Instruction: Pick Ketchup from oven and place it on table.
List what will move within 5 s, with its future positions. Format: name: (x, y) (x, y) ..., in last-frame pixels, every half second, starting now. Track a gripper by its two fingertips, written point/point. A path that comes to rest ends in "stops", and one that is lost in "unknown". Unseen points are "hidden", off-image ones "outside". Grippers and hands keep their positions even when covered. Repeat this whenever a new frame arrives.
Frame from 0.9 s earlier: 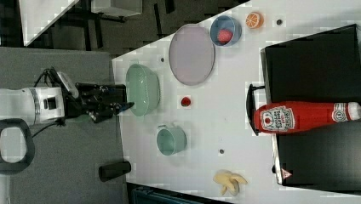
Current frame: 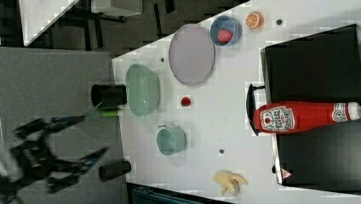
red plush ketchup bottle: (305, 117) (305, 117) (305, 117) (306, 116) (309, 118) (296, 117) (218, 96) (129, 81) (164, 95) (202, 110) (214, 112)
black robot gripper: (86, 117)/(108, 148) (161, 110)/(177, 145) (237, 103)/(246, 142) (270, 100)/(277, 134) (272, 101)/(279, 132) (260, 99)/(268, 128) (191, 81)/(203, 114) (115, 80)/(133, 101) (150, 96)/(165, 114) (189, 112)/(201, 127) (196, 112)/(208, 128)

